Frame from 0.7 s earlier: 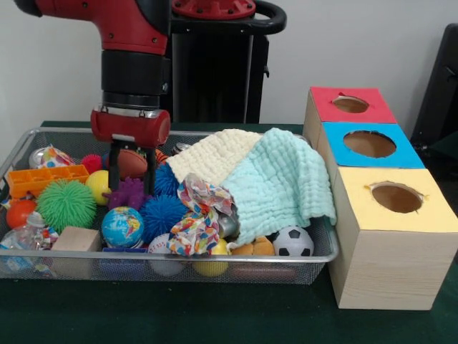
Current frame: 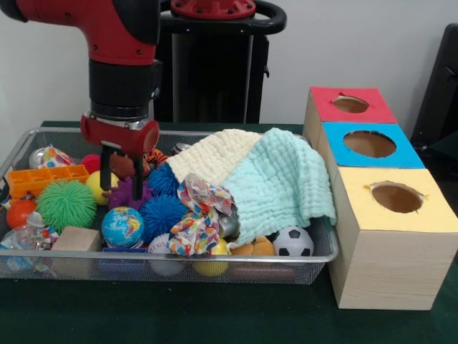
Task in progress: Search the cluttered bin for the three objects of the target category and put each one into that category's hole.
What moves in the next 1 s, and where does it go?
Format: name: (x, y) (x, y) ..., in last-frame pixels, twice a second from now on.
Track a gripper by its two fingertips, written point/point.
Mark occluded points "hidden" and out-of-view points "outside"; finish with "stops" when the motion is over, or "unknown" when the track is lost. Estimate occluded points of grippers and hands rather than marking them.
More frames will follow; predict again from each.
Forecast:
gripper: (131, 195)/(107, 188) (86, 216)/(63, 207) (35, 224)/(14, 213)

